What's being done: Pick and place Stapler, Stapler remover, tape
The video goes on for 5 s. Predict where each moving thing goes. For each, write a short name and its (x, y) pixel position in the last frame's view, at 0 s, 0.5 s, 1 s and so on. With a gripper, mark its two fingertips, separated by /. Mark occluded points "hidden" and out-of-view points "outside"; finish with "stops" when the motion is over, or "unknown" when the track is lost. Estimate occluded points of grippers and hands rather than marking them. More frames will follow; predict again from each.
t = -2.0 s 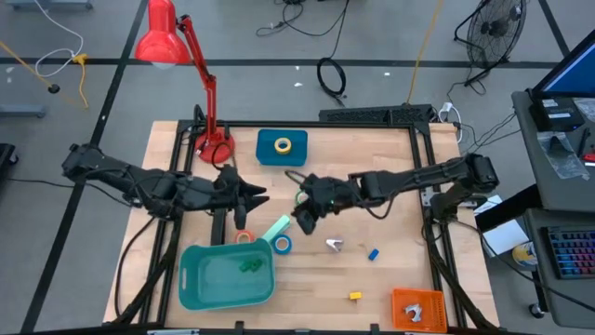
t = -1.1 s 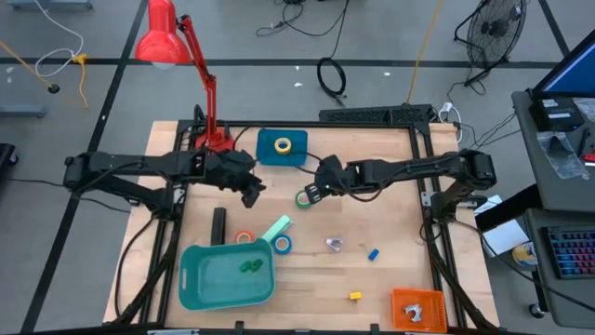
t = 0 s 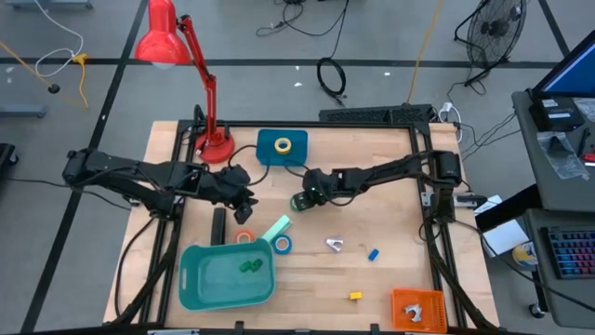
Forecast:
green tape roll: (299, 203) (301, 203) (311, 183) (325, 179) (340, 175) (353, 172) (355, 169) (355, 169) (356, 171) (355, 157) (345, 136)
small dark blue tray: (282, 147) (282, 147) (282, 147) (292, 145) (302, 142) (310, 140) (310, 140) (312, 140) (321, 138) (325, 137) (325, 137)
yellow tape roll: (283, 145) (283, 145) (283, 145) (291, 143) (300, 141) (306, 140) (306, 139) (308, 139) (317, 136) (323, 135) (323, 135)
robot's left gripper: (254, 194)/(258, 201) (245, 191)/(250, 197) (245, 161)/(245, 161) (251, 154)/(251, 154) (276, 148)/(276, 148) (292, 148)/(292, 148) (282, 140)/(282, 140) (280, 145)/(280, 145) (297, 134)/(297, 134) (307, 144)/(307, 144) (292, 146)/(292, 146)
robot's right gripper: (304, 202)/(308, 201) (308, 201)/(309, 201) (318, 181)/(319, 180) (334, 172)/(336, 171) (350, 171)/(351, 171) (361, 169)/(363, 169) (363, 164)/(364, 163) (362, 166)/(364, 165) (364, 168)/(365, 168) (367, 153)/(368, 152) (347, 137)/(348, 136)

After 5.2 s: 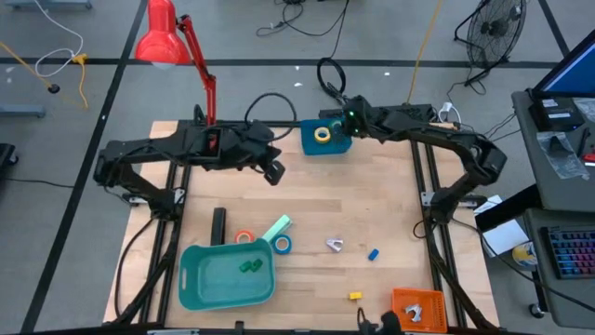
green tape roll: (338, 129) (337, 137) (338, 142) (338, 142) (338, 142) hidden hidden hidden hidden (338, 142) (338, 142)
robot's left gripper: (281, 151)/(281, 151) (273, 156)/(273, 156) (271, 152)/(271, 152) (271, 154)/(271, 154) (271, 156)/(271, 156) (271, 157)/(271, 157) (276, 153)/(276, 153) (280, 171)/(280, 171) (275, 192)/(275, 192) (261, 210)/(262, 210) (261, 214)/(261, 214)
robot's right gripper: (343, 125)/(345, 124) (340, 133)/(341, 132) (345, 136)/(347, 135) (345, 136)/(347, 135) (344, 137)/(348, 134) (338, 137)/(342, 134) (319, 159)/(320, 158) (341, 198)/(341, 198) (343, 223)/(343, 223) (338, 235)/(338, 235) (340, 240)/(340, 240)

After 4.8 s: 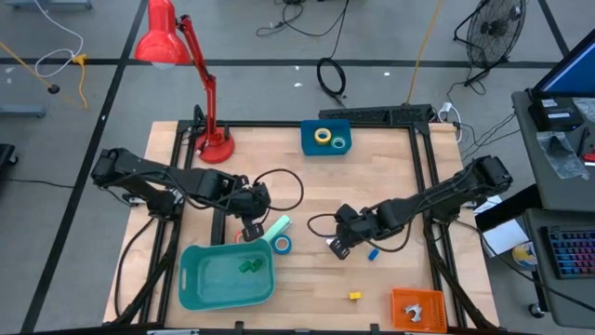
robot's left gripper: (261, 212)/(261, 213) (261, 216)/(261, 216) (266, 215)/(266, 215) (269, 216)/(269, 216) (270, 215)/(270, 215) (271, 214)/(271, 214) (275, 220)/(275, 220) stops
robot's right gripper: (340, 237)/(340, 237) (350, 248)/(350, 248) (371, 260)/(371, 260) (390, 262)/(390, 262) (385, 263)/(385, 263) (370, 276)/(373, 275) (383, 268)/(397, 268) (365, 253)/(380, 255) (362, 247)/(376, 249) (365, 249)/(375, 251) (366, 252)/(373, 253)

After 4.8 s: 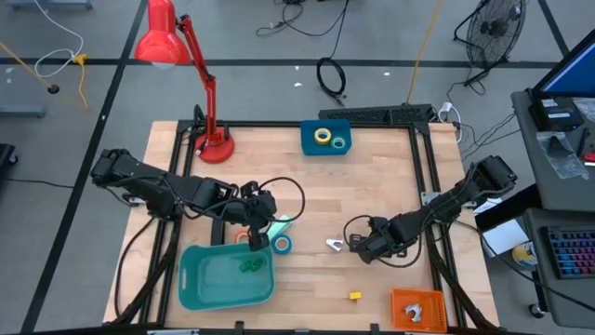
large teal basket: (227, 275) (227, 275) (227, 275) (227, 275) (226, 276) (225, 276) (223, 276) (228, 277) (242, 282) (255, 288) (265, 294)
small green block: (245, 266) (245, 266) (245, 266) (245, 266) (245, 266) (244, 266) (243, 266) (247, 268) (261, 275) (274, 281) (283, 286)
small green block: (257, 265) (257, 265) (257, 265) (257, 265) (256, 265) (255, 265) (254, 264) (259, 267) (273, 276) (285, 284) (294, 288)
robot's left gripper: (275, 219)/(275, 219) (274, 218)/(274, 219) (267, 207)/(267, 207) (244, 180)/(244, 180) (231, 224)/(231, 224) (190, 241)/(190, 241) (168, 257)/(168, 257) (171, 273)/(171, 273) (197, 268)/(197, 268) (208, 269)/(208, 269) (217, 292)/(217, 292)
robot's right gripper: (364, 252)/(372, 253) (368, 253)/(372, 254) (337, 239)/(341, 239) (305, 213)/(308, 213) (278, 241)/(281, 239) (279, 241)/(282, 239) (278, 237)/(281, 234) (275, 235)/(278, 233) (274, 234)/(277, 232) (278, 247)/(281, 245) (291, 267)/(293, 264)

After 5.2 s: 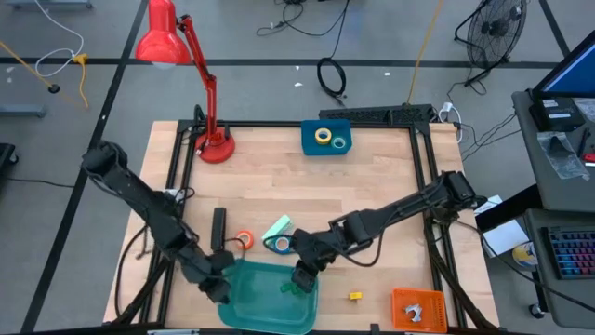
large teal basket: (269, 296) (298, 298) (302, 298) (302, 298) (302, 298) (302, 298) (306, 297) stops
small green block: (286, 288) hidden hidden hidden hidden hidden hidden hidden hidden hidden (314, 286)
small green block: (297, 289) hidden hidden hidden hidden hidden hidden hidden hidden (330, 294) (330, 294)
robot's left gripper: (228, 304)/(228, 304) (275, 313)/(275, 313) (273, 282)/(273, 282) (272, 278)/(272, 278) (271, 277)/(271, 277) (271, 277)/(271, 277) (271, 277)/(271, 277) (270, 278)/(270, 278) (270, 279)/(270, 279) (271, 277)/(271, 277) (278, 261)/(278, 261)
robot's right gripper: (295, 275)/(297, 272) (296, 278)/(297, 274) (304, 290)/(305, 286) (309, 282)/(311, 278) (315, 282)/(316, 277) (317, 284)/(318, 279) (323, 289)/(323, 285) (327, 286)/(328, 281) (327, 287)/(328, 279) (321, 285)/(323, 276) (299, 256)/(303, 248)

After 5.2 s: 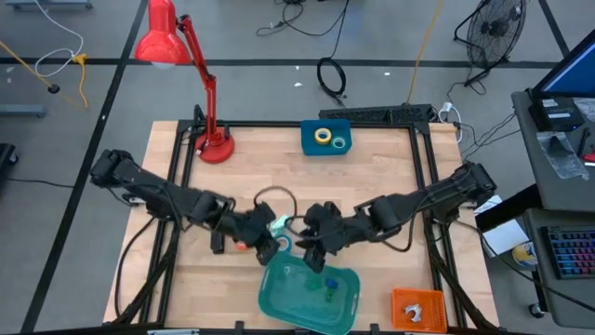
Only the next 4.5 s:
orange tape roll: (244, 239) (244, 239) (244, 239) (244, 238) (244, 237) (245, 234) (271, 189) (299, 145) (308, 132) (306, 121)
robot's left gripper: (280, 245)/(280, 245) (257, 198)/(257, 198) (234, 210)/(235, 212) (240, 227)/(242, 235) (239, 227)/(240, 236) (237, 228)/(237, 230) (273, 191)/(273, 192) (296, 134)/(297, 135) (306, 129)/(307, 130) (307, 114)/(308, 115)
robot's right gripper: (296, 243)/(300, 236) (304, 225)/(309, 218) (338, 200)/(342, 196) (339, 196)/(342, 195) (329, 207)/(331, 206) (330, 211)/(331, 211) (333, 204)/(333, 204) (341, 169)/(341, 169) (355, 144)/(355, 144) (356, 136)/(356, 136)

